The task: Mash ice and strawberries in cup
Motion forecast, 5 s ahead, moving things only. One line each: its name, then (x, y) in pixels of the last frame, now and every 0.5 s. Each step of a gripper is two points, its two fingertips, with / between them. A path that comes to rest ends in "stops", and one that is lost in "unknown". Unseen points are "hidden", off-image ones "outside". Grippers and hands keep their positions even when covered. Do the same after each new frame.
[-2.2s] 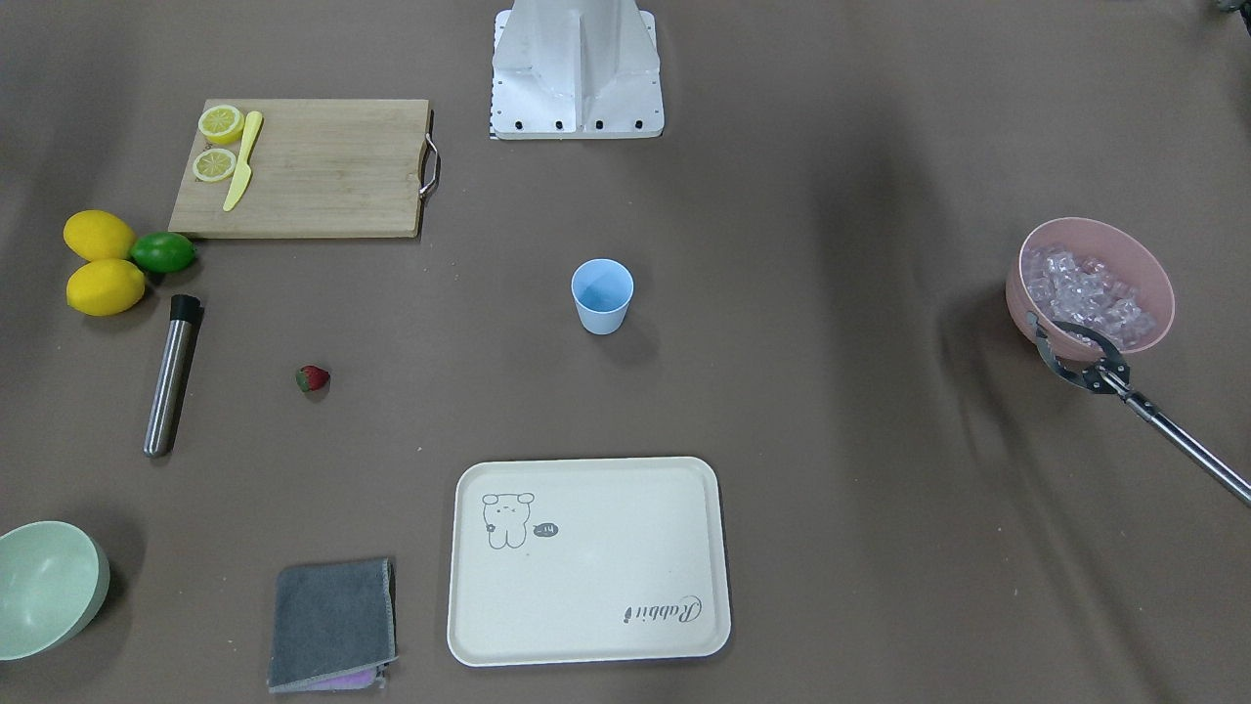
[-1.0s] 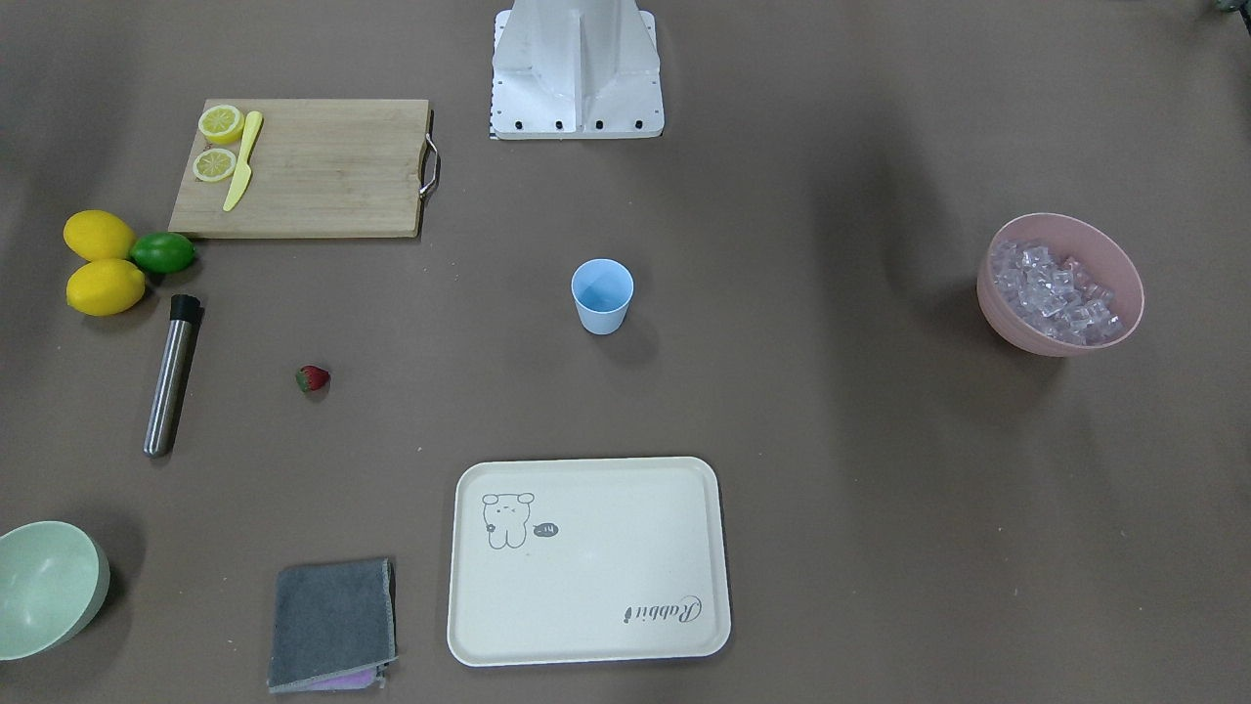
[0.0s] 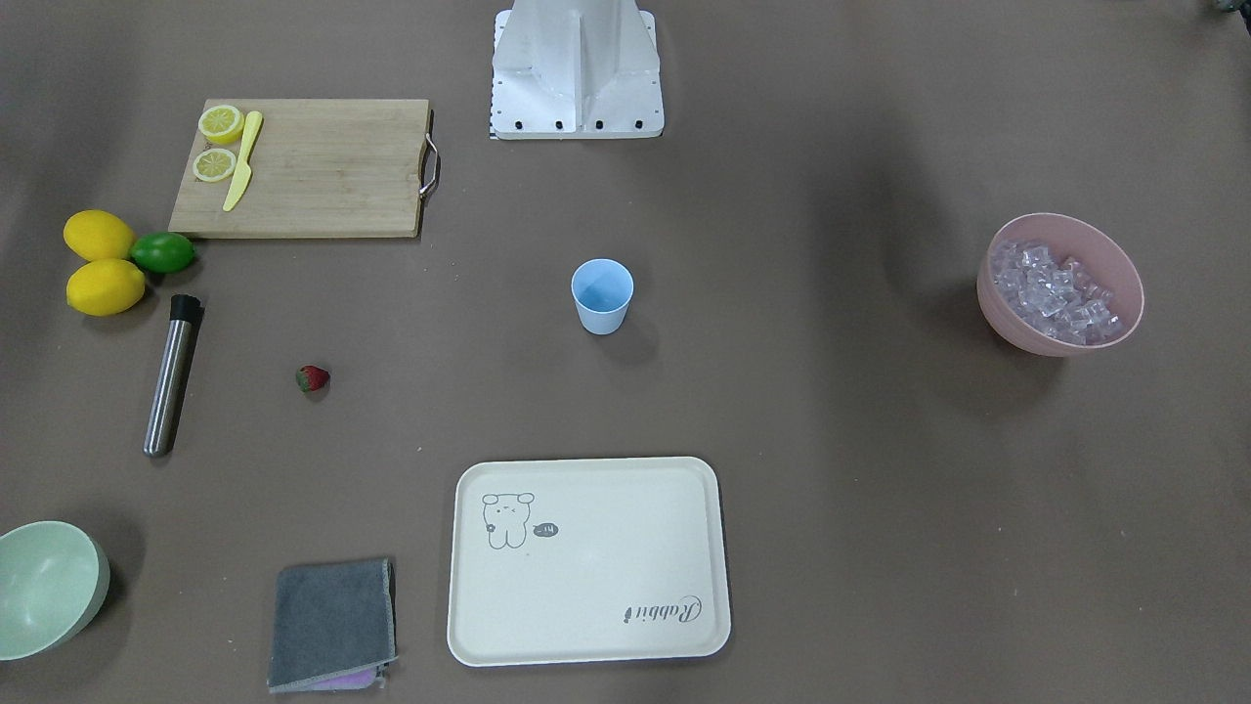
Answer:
robot's left gripper: outside outside outside outside outside outside outside outside (1219, 258)/(1146, 252) (1140, 288)/(1079, 283) (1109, 288)/(1053, 282)

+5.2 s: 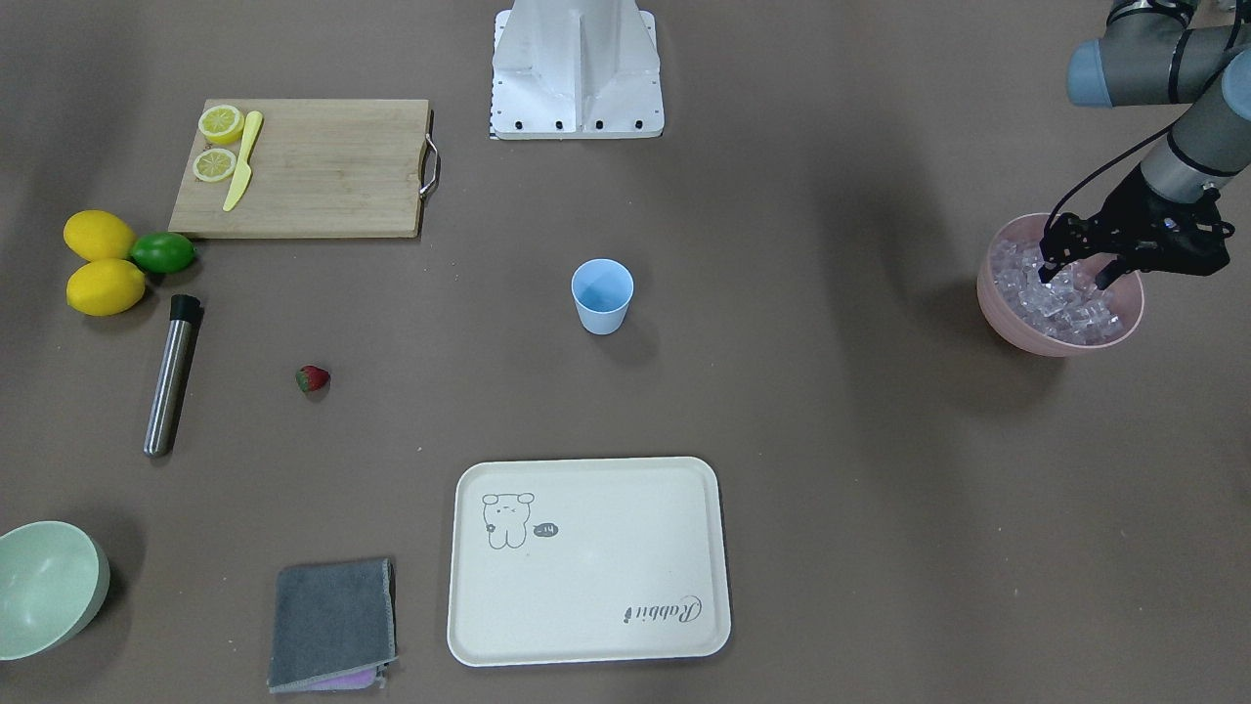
clear ice cube: (1057, 282) (1057, 282) (1057, 282) (1057, 282) (1057, 282) (1057, 282) (1057, 282) (1057, 284) (1059, 286) (1051, 283) (969, 280)
robot's left gripper: (1098, 285)/(1044, 279) (1078, 286)/(1039, 281) (1072, 287)/(1040, 282) (1077, 279)/(1068, 277) (1092, 285)/(1090, 285) (1098, 290)/(1044, 280) (1083, 291)/(1035, 281) (1077, 294)/(1033, 285) (1063, 293)/(1041, 289) (1081, 286)/(1058, 281) (1052, 282)/(1028, 277)

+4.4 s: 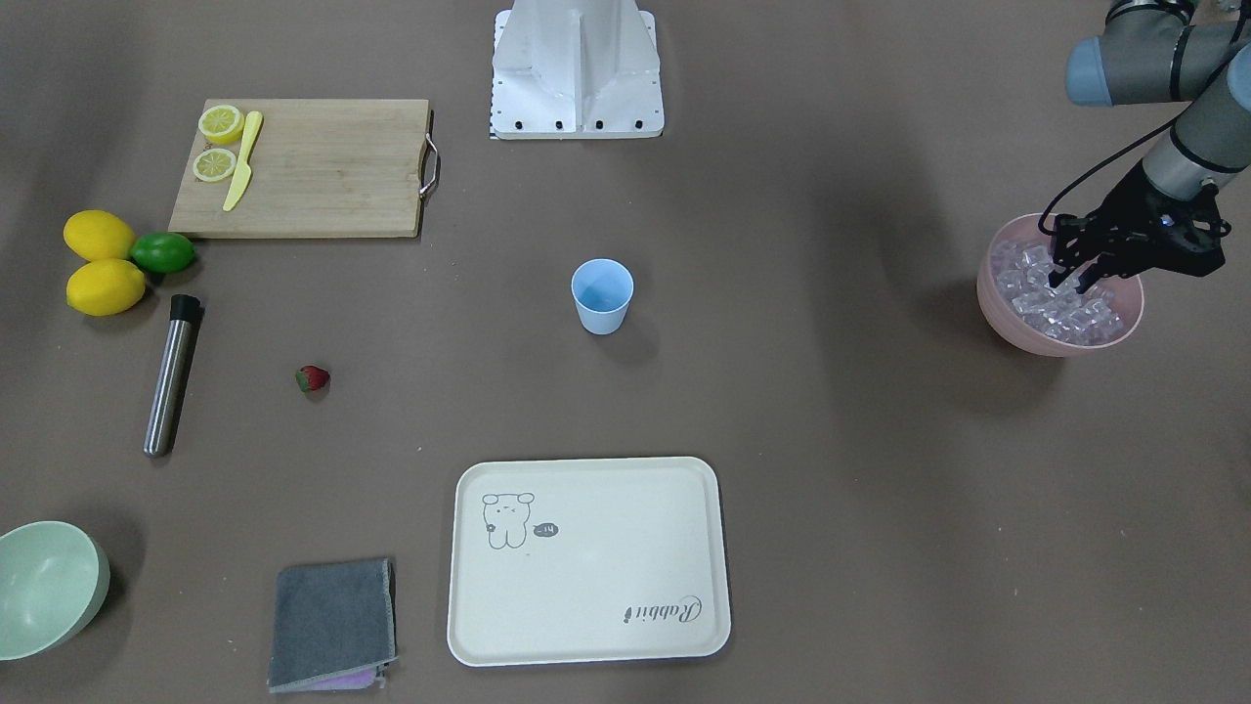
clear ice cube: (1067, 284) (985, 281) (898, 277) (751, 271) (624, 269) (612, 290) (602, 307) stops
robot's left gripper: (1075, 289)/(1052, 284) (1073, 278)/(1049, 273) (901, 285)/(877, 281) (710, 264)/(685, 262) (632, 279)/(608, 277) (633, 280)/(585, 275) (779, 288)/(705, 275) (988, 272)/(914, 261) (1094, 245)/(1025, 241) (1100, 256)/(1040, 256) (1082, 264)/(1025, 263)

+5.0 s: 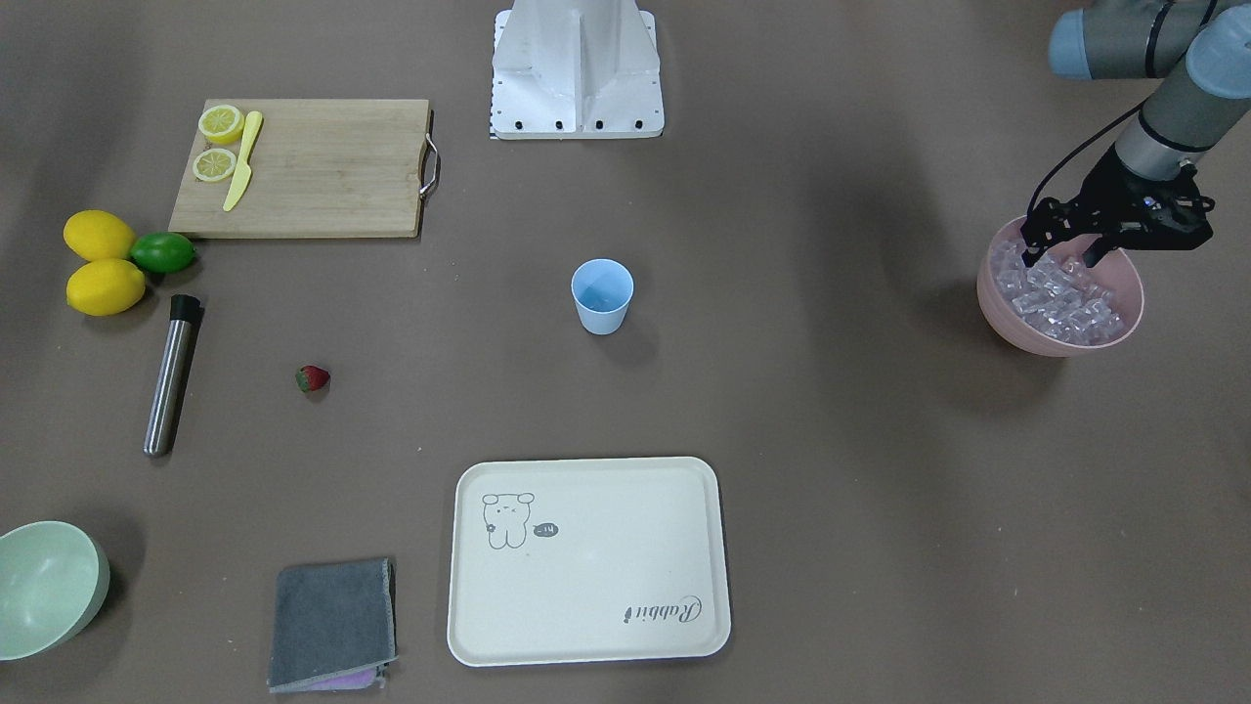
clear ice cube: (1038, 260) (1039, 261) (1031, 262) (1016, 263) (1001, 264) (856, 276) (693, 289) (622, 288) (606, 298) stops
robot's left gripper: (1085, 264)/(1028, 263) (1066, 263)/(1015, 263) (1048, 264)/(1030, 264) (1043, 260)/(1025, 259) (1010, 266)/(991, 264) (871, 279)/(850, 277) (695, 297)/(673, 296) (626, 296)/(605, 294) (619, 288)/(587, 285) (688, 294)/(615, 285) (871, 299)/(792, 286)

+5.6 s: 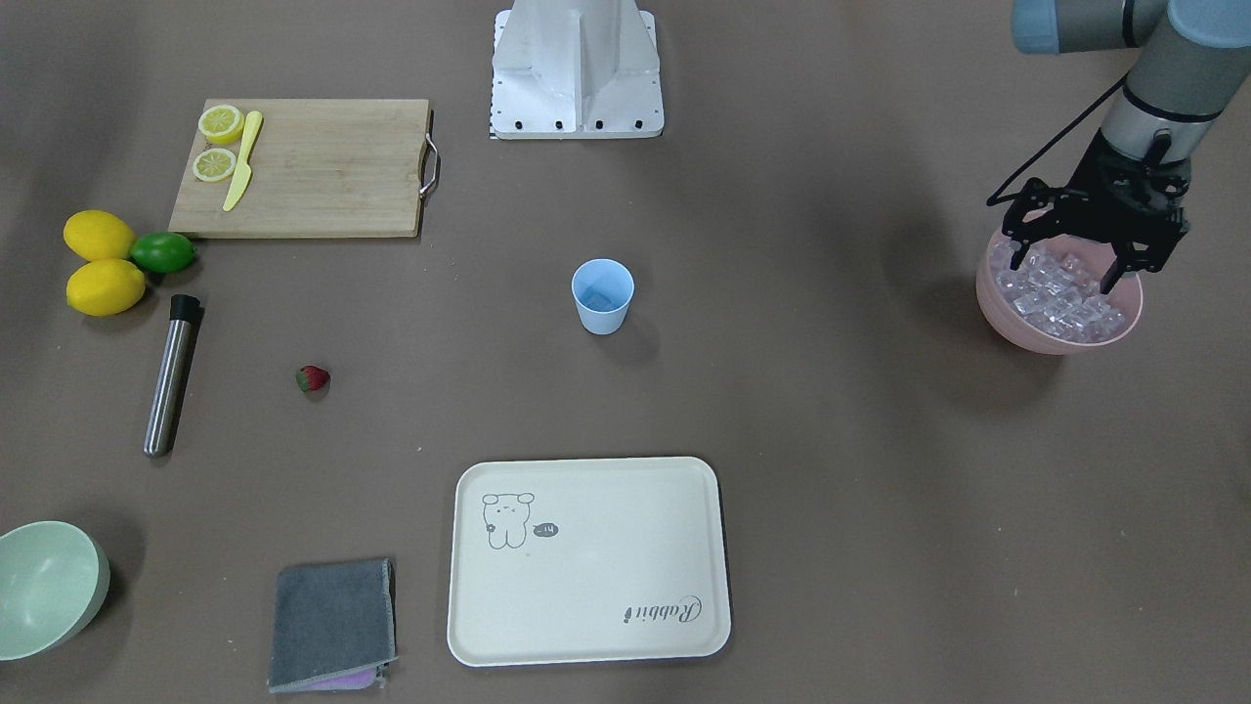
clear ice cube: (1044, 299) (1044, 299) (1044, 299) (1044, 299) (1044, 299) (1045, 299) (1061, 299) (1041, 290) (964, 283) (757, 280) (656, 286)
robot's left gripper: (1099, 290)/(1016, 268) (1125, 287)/(1045, 263) (1102, 304)/(1028, 279) (1078, 309)/(1008, 283) (1072, 318)/(1004, 293) (1059, 317)/(1018, 301) (1066, 313)/(1048, 306) (1086, 295)/(1068, 287) (966, 296)/(947, 289) (742, 292)/(723, 287) (636, 282)/(618, 278)

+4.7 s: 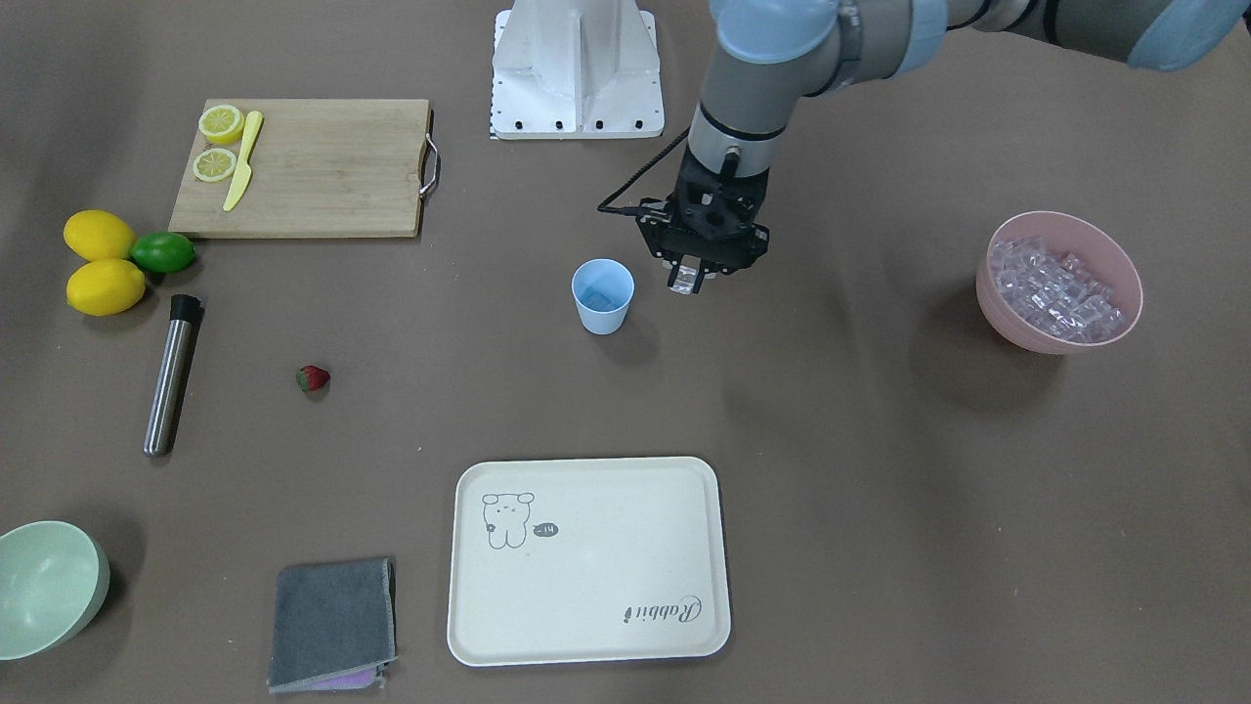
clear ice cube: (684, 280) (640, 290) (600, 299) stops
red strawberry: (311, 377) (311, 377) (311, 377) (311, 377) (311, 377) (311, 377) (311, 377) (311, 377) (370, 367) (463, 336) (565, 300)
robot's left gripper: (696, 290)/(677, 285) (620, 282)/(600, 278) (636, 288)/(569, 273) (744, 303)/(669, 285) (878, 303)/(801, 286) (932, 299)/(852, 284) (949, 298)/(868, 285) (951, 299)/(870, 286) (996, 305)/(912, 291) (1148, 304)/(1060, 286) (1174, 299)/(1088, 281)
robot's right gripper: outside outside outside outside (208, 312)/(127, 328) (320, 345)/(250, 358) (342, 367)/(283, 378) (330, 374)/(300, 379) (369, 368)/(343, 373) (517, 328)/(491, 332) (590, 298)/(563, 302)

